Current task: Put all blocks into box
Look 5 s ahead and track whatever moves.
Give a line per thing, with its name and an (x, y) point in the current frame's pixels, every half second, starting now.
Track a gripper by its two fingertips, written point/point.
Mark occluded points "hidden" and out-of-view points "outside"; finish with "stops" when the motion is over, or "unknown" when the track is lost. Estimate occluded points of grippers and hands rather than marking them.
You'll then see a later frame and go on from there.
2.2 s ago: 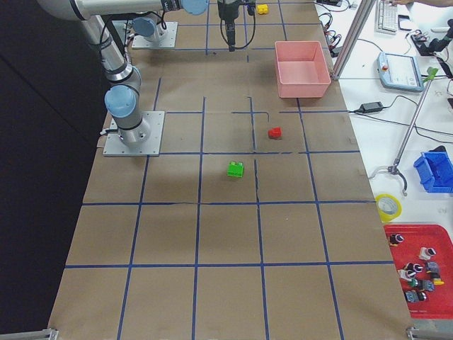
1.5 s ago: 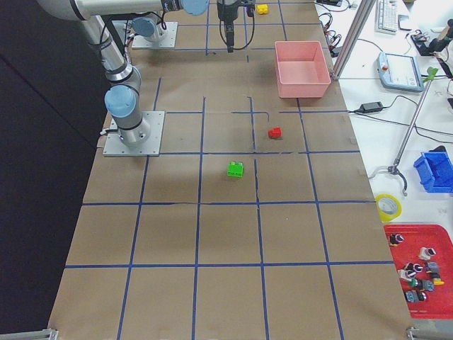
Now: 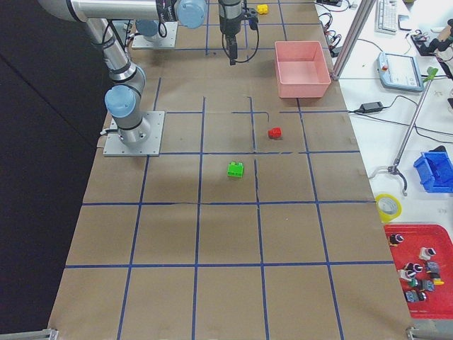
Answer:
green block: (236, 169) (236, 169) (236, 169) (236, 169) (236, 169) (236, 169) (236, 169) (236, 169) (236, 170) (236, 171) (244, 160)
robot's left gripper: outside outside outside outside outside/(228, 2) (236, 6)/(230, 11) (234, 12)/(228, 17) (235, 14)/(229, 20) stops
robot's right gripper: (230, 52)/(233, 66) (232, 83)/(236, 100) (241, 112)/(243, 131) (246, 134)/(247, 153) (241, 151)/(241, 169) (239, 159)/(237, 176) (237, 160)/(235, 177) (237, 161)/(236, 178) stops

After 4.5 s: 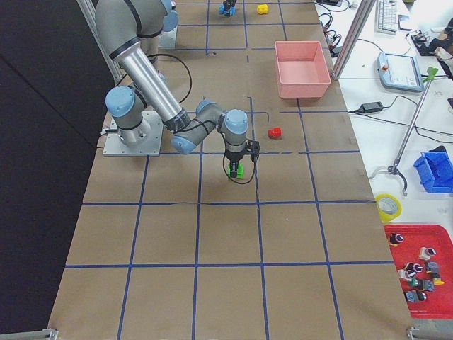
green block: (236, 171) (244, 159) (258, 135) (281, 87) (298, 52) (297, 55) (291, 81) (291, 82) (291, 82) hidden hidden
blue block: (226, 11) (227, 9) (227, 8) hidden hidden hidden hidden hidden (304, 37) (302, 51) (301, 69)
robot's left gripper: (234, 15)/(229, 20) (233, 15)/(230, 19) (234, 12)/(230, 16) outside/(239, 2) outside outside (284, 2)/(286, 6) (297, 12)/(300, 16) (306, 29)/(310, 33) (306, 51)/(310, 55) (306, 44)/(313, 52)
robot's right gripper: (234, 166)/(233, 178) (236, 163)/(235, 175) (258, 132)/(259, 144) (284, 79)/(288, 89) (295, 47)/(298, 56) (295, 48)/(298, 57) (300, 47)/(303, 61) (301, 51)/(305, 64) (288, 67)/(293, 81) (281, 94)/(285, 108) (281, 109)/(285, 124)

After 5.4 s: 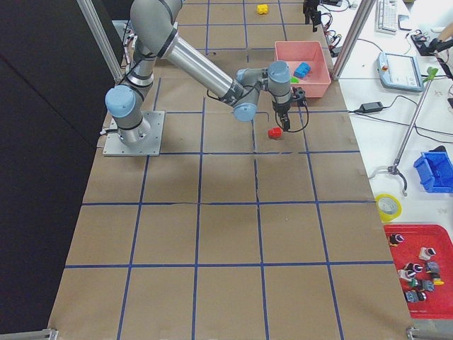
red block: (275, 132) (275, 132) (276, 131) (278, 130) (282, 113) (288, 88) (290, 64) (292, 59) (293, 58) (288, 64) (284, 69)
robot's left gripper: (308, 26)/(315, 33) (303, 1)/(307, 8) outside outside outside/(272, 4) (265, 6)/(267, 13) (264, 10)/(266, 16) (263, 11)/(265, 17) (264, 11)/(265, 16) outside outside
robot's right gripper: (281, 118)/(285, 132) (276, 123)/(280, 137) (273, 128)/(277, 141) (275, 131)/(277, 137) (283, 119)/(285, 124) (290, 91)/(292, 96) (290, 62)/(291, 68) (294, 57)/(294, 63) (294, 57)/(294, 63) (292, 51)/(293, 66) (279, 56)/(281, 69)

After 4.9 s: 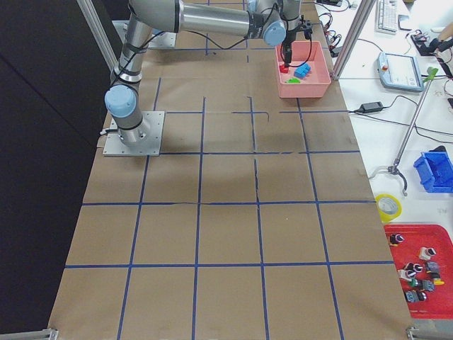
yellow block: hidden hidden (303, 43) (300, 50) (296, 61) (295, 61) stops
robot's left gripper: outside (296, 6)/(300, 9) (304, 35)/(310, 38) (303, 54)/(309, 60) (304, 43)/(312, 50) (297, 13)/(302, 21) outside/(271, 2) outside/(250, 1) outside stops
robot's right gripper: (285, 55)/(286, 68) (268, 48)/(270, 60) (251, 39)/(252, 52) (239, 44)/(239, 56) (238, 44)/(238, 56) stops

